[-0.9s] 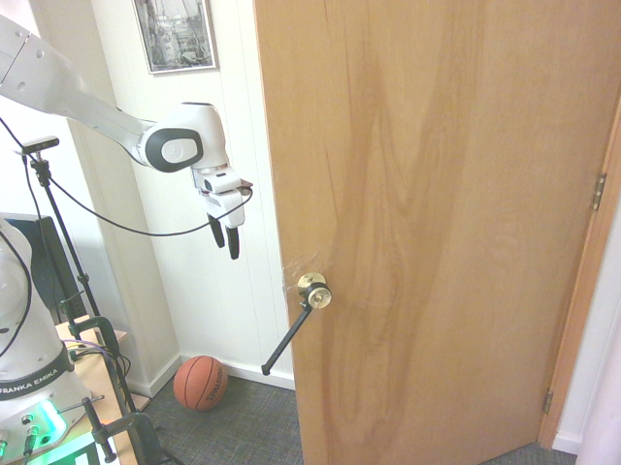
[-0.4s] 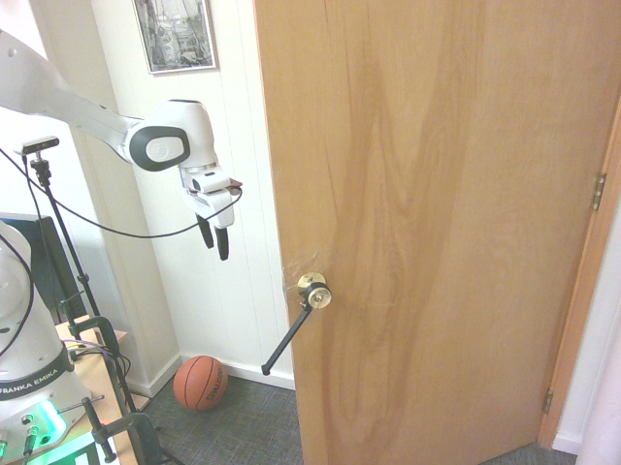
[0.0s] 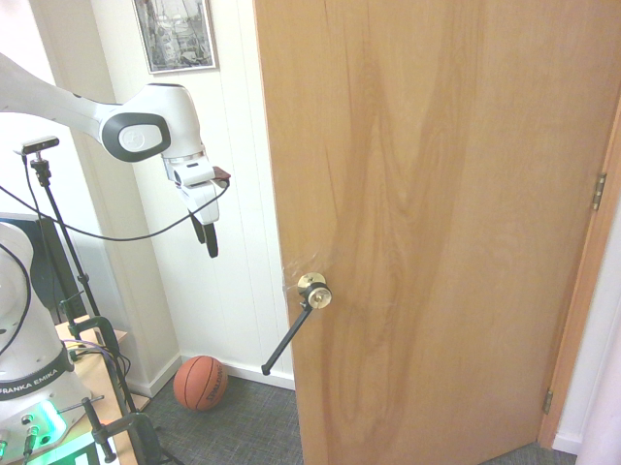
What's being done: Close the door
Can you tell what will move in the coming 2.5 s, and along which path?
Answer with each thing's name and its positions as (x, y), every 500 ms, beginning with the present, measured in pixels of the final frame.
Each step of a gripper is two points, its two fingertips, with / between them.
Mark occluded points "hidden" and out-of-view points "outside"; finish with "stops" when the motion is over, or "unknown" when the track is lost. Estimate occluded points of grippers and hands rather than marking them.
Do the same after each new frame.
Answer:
wooden door: (433, 231) (433, 231) (433, 231) (433, 231) (429, 225) (433, 211)
gripper: (215, 255)/(205, 242) (226, 262)/(222, 245) (243, 278)/(245, 254) (299, 272)/(297, 245) (313, 249)/(304, 225) (315, 203)/(302, 189)

